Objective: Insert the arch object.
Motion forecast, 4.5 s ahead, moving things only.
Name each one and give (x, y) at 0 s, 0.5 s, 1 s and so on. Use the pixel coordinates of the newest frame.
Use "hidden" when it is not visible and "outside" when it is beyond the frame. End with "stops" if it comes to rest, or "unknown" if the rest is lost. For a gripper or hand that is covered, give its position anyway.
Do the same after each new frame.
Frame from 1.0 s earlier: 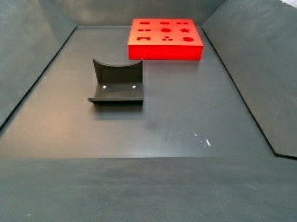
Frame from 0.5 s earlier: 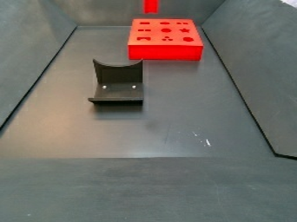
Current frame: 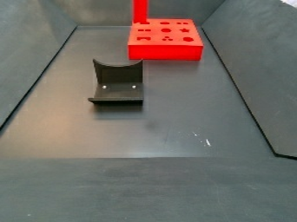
red arch peg: (140, 8) (138, 12) (142, 15) (145, 17) (148, 19) (148, 20) (148, 20) (143, 20) (147, 21) (144, 22)

